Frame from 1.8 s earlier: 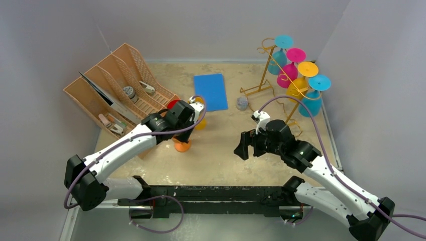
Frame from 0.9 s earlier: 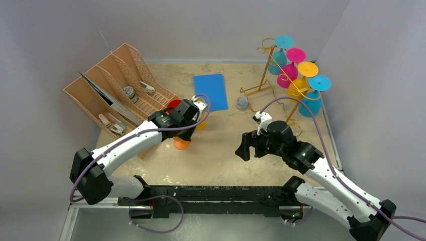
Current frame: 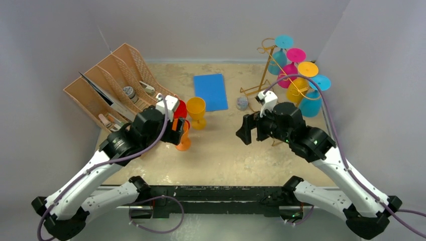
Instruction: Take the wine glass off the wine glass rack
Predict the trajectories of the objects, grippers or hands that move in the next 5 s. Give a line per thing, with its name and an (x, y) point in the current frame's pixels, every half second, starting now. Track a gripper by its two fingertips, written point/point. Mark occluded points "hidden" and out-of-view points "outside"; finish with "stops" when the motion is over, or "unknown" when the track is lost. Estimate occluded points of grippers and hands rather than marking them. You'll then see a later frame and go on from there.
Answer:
robot's left gripper: (166, 123)/(183, 131) (151, 123)/(171, 128) stops
robot's right gripper: (237, 132)/(255, 124) (259, 98)/(282, 92) (295, 90)/(317, 95) (310, 91)/(327, 102) (306, 90)/(322, 102) (311, 86)/(329, 98) (317, 84)/(334, 99) (316, 86)/(328, 99) (319, 87)/(326, 94) (321, 88)/(325, 92) (323, 87)/(324, 89)

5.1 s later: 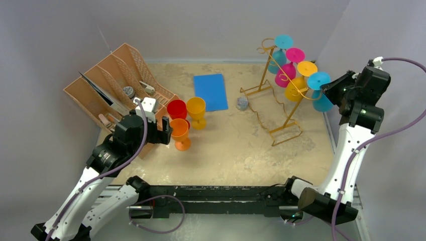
blue wine glass: (322, 93) (327, 93) (328, 93) (329, 92) (332, 90) (335, 91) (334, 100) (324, 112) (305, 119) (280, 120) (263, 125)
robot's left gripper: (152, 123)/(172, 128) (152, 123)/(172, 128) (153, 123)/(172, 128) (152, 123)/(172, 128) (152, 123)/(172, 128) (152, 123)/(172, 128) (152, 123)/(172, 127) (152, 123)/(171, 127) (152, 123)/(172, 127) (170, 121)/(186, 130) (195, 121)/(205, 131)
robot's right gripper: (324, 87)/(325, 88) (324, 84)/(324, 84) (326, 83)/(326, 83) (328, 82)/(328, 82) (332, 80)/(332, 80) (336, 83)/(336, 83) (334, 94)/(334, 94) (323, 105)/(323, 105) (307, 115)/(307, 115) (284, 116)/(284, 116) (268, 125)/(268, 125)

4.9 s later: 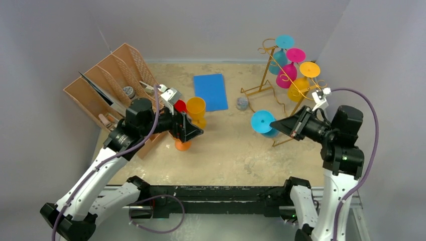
blue wine glass: (266, 124) (246, 136) (238, 136) (230, 135) (226, 132) (224, 129) (223, 126) (222, 123) (224, 125) (224, 129) (220, 132)
robot's left gripper: (192, 121)/(203, 131) (210, 128)/(218, 139) (218, 130)/(222, 139) (224, 135)/(225, 138) (224, 137)/(225, 137) (223, 135)/(223, 135) (221, 132)/(221, 132) (219, 132)/(220, 132) (212, 129)/(217, 139) (192, 123)/(205, 138) (192, 122)/(207, 136)
robot's right gripper: (272, 123)/(272, 123) (252, 134)/(252, 134) (239, 136)/(239, 136) (235, 136)/(235, 136) (232, 137)/(234, 136) (226, 142)/(232, 137) (220, 143)/(224, 139) (220, 138)/(220, 138) (218, 139)/(218, 139) (221, 149)/(221, 149) (225, 152)/(225, 152)

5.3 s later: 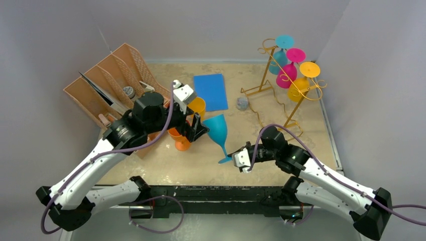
blue wine glass: (218, 134) (216, 136) (215, 137) (214, 138) (212, 133) (207, 131) (205, 134) (204, 132) stops
robot's left gripper: (195, 112)/(209, 129) (212, 122)/(217, 133) (216, 132)/(216, 137) (214, 136)/(214, 137) (211, 134)/(212, 135) (208, 129)/(209, 129) (209, 132)/(210, 133) (212, 130)/(213, 131) (211, 131)/(212, 132) (210, 129)/(212, 132) (206, 126)/(212, 132)
robot's right gripper: (227, 157)/(227, 157) (226, 159)/(226, 159) (226, 158)/(226, 158) (226, 157)/(225, 156) (226, 157)/(225, 149) (227, 156)/(227, 144) (233, 138)/(241, 131) (238, 141)/(247, 137) stops

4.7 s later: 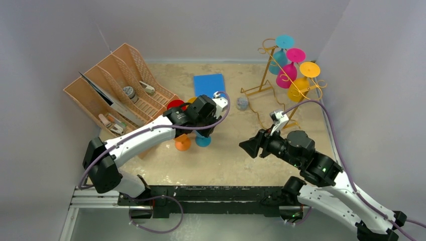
yellow wine glass: (303, 83) (303, 83) (303, 83) (303, 83) (303, 83) (303, 83) (303, 83) (302, 83) (303, 83) (311, 81) (311, 80)
robot's left gripper: (209, 128)/(212, 131) (202, 121)/(213, 130) (187, 112)/(203, 124) (176, 114)/(195, 125) (164, 112)/(185, 121) (152, 113)/(174, 120) stops
robot's right gripper: (239, 143)/(248, 139) (235, 144)/(245, 137) (230, 124)/(244, 115) (246, 91)/(267, 84) (279, 73)/(302, 74) (313, 65)/(328, 75) (311, 62)/(320, 69) (311, 64)/(319, 70) (311, 67)/(315, 70) (314, 65)/(315, 65) (313, 63)/(313, 63)

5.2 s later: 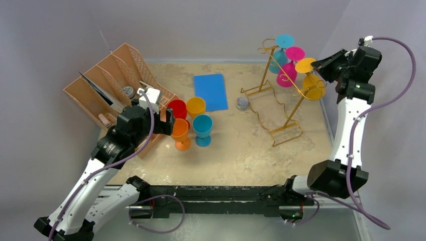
yellow wine glass: (311, 80) (313, 80) (317, 79) (319, 79) (326, 71) (320, 59) (292, 66) (262, 91) (240, 121) (227, 141) (225, 140)
robot's left gripper: (153, 112)/(174, 119) (152, 112)/(174, 118) (152, 112)/(174, 118) (152, 113)/(174, 119) (153, 113)/(174, 118) (153, 113)/(174, 119) (153, 113)/(174, 118) (155, 112)/(176, 117) (172, 115)/(188, 122) (190, 129)/(199, 139) (209, 141)/(216, 150)
robot's right gripper: (313, 64)/(313, 64) (318, 65)/(318, 65) (322, 64)/(322, 64) (325, 63)/(325, 63) (331, 59)/(331, 59) (323, 52)/(323, 52) (295, 68)/(295, 68) (274, 90)/(274, 90) (239, 120)/(239, 120) (227, 140)/(227, 140) (223, 136)/(223, 136)

